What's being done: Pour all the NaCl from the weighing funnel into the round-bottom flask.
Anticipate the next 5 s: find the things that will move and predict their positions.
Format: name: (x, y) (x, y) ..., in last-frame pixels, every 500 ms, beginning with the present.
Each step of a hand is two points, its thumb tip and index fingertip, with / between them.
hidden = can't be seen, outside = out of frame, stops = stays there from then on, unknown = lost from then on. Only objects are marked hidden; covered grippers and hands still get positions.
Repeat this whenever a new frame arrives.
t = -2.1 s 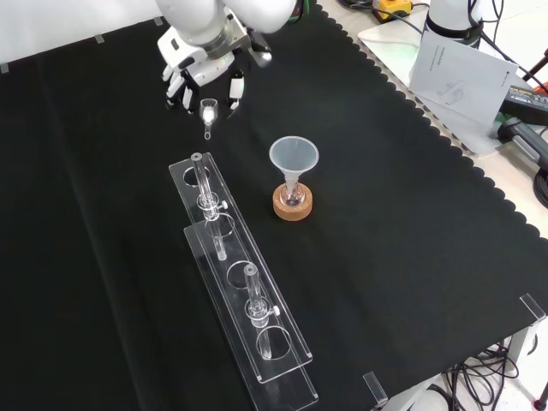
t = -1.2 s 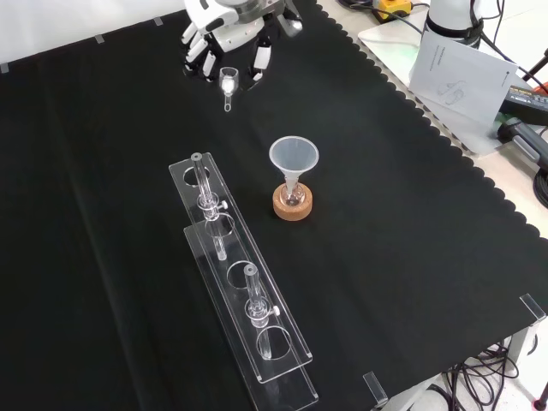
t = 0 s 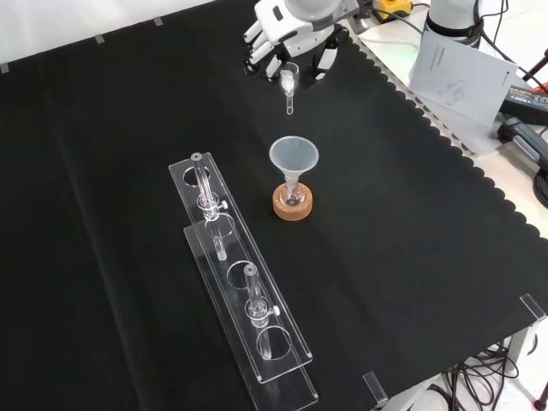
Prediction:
glass weighing funnel: (289, 84) (291, 94) (294, 97) (296, 101) (295, 104) (295, 106) (295, 107) (295, 107) (296, 108) (297, 109) (299, 111)
five-fingered robot hand: (305, 83)/(275, 80) (307, 91)/(276, 89) (310, 93)/(280, 93) (312, 97)/(281, 97) (312, 100)/(281, 101) (312, 101)/(281, 102) (312, 102)/(281, 103) (312, 102)/(281, 104) (312, 103)/(281, 105) (313, 103)/(282, 106) (315, 105)/(284, 109)

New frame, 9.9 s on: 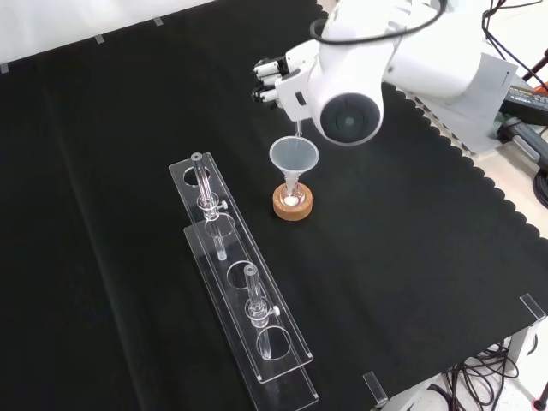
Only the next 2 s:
glass weighing funnel: (297, 107) (295, 101) (293, 96) (286, 87) (283, 83)
five-fingered robot hand: (313, 100)/(283, 104) (311, 95)/(280, 97) (309, 90)/(278, 91) (303, 83)/(272, 82) (301, 80)/(269, 78)

